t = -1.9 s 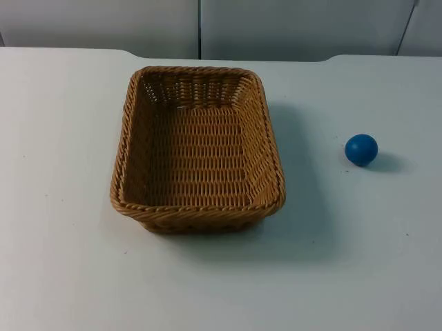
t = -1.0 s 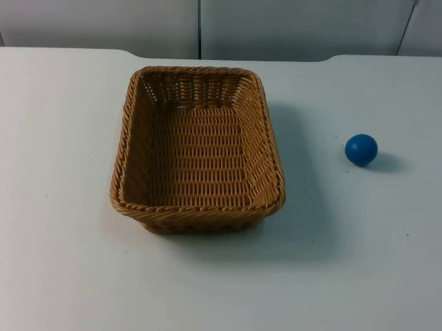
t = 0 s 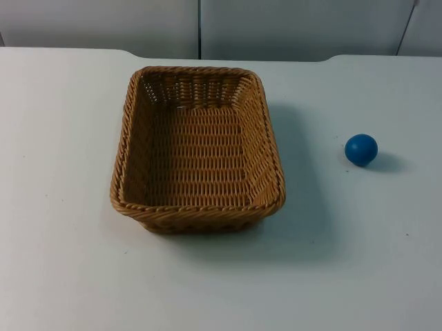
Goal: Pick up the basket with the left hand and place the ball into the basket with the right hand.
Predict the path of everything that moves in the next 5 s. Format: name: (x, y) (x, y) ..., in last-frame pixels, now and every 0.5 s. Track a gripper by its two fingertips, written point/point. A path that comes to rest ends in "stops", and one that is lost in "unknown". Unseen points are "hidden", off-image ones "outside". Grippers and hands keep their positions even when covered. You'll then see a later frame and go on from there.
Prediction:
brown wicker basket: (198, 150) (198, 150) (198, 150) (198, 150) (198, 150) (198, 150) (198, 150) (197, 146) (195, 139) (193, 107) (191, 75)
left gripper: outside outside outside outside outside (68, 107)/(148, 101) (89, 138)/(152, 138) (108, 148)/(150, 151) (126, 124)/(141, 128) (118, 93)/(137, 96) (110, 63)/(134, 64)

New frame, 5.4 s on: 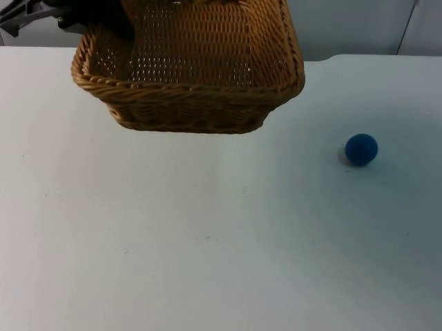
blue ball: (361, 150) (361, 150) (361, 150) (361, 150) (361, 150) (361, 150) (361, 150) (358, 148) (358, 147) (361, 141) (376, 86)
right gripper: outside outside outside (361, 72)/(436, 71) (334, 124)/(408, 123) (324, 147)/(395, 147) (324, 151)/(390, 150) (340, 151)/(377, 150) (341, 150)/(377, 150) (345, 145)/(379, 144) (359, 90)/(395, 89)

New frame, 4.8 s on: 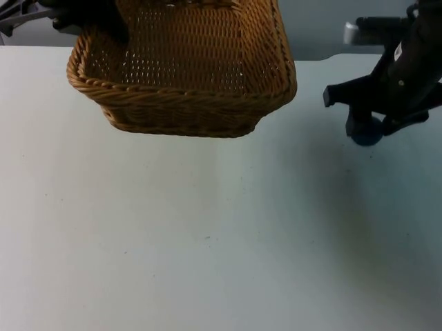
brown wicker basket: (183, 52) (183, 51) (183, 50) (182, 49) (177, 52) (175, 53) (175, 54) (174, 57) (174, 57) (173, 57) (173, 61)
blue ball: (366, 130) (392, 20) hidden hidden hidden (214, 25) (213, 27) (227, 76) (220, 103) (224, 102) (224, 106)
left gripper: (99, 41)/(126, 42) (99, 41)/(126, 41) (99, 39)/(126, 40) (97, 38)/(125, 38) (94, 39)/(121, 40) (92, 40)/(119, 41) (92, 41)/(119, 42) (91, 41)/(119, 43) stops
right gripper: (349, 134)/(385, 134) (373, 24)/(412, 22) outside outside outside (202, 39)/(217, 14) (200, 41)/(215, 16) (178, 50)/(204, 0) (178, 46)/(204, 0) (180, 39)/(207, 0) outside

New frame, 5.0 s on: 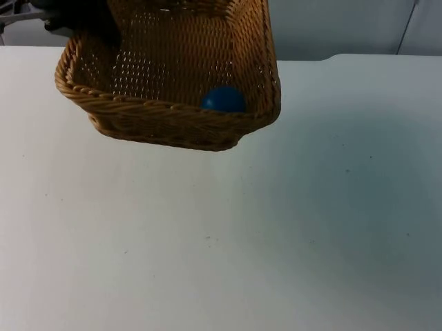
brown wicker basket: (173, 61) (172, 62) (171, 64) (170, 65) (170, 70) (177, 101) (185, 140) (187, 148) stops
blue ball: (224, 106) (222, 107) (221, 109) (220, 111) (220, 116) (222, 149) (226, 191) (229, 193) stops
left gripper: (90, 45)/(118, 46) (90, 46)/(118, 47) (90, 46)/(117, 48) (89, 48)/(117, 49) (91, 54)/(118, 55) (103, 90)/(125, 91) (114, 139)/(141, 136) (105, 158)/(155, 145) (94, 149)/(163, 133) outside outside

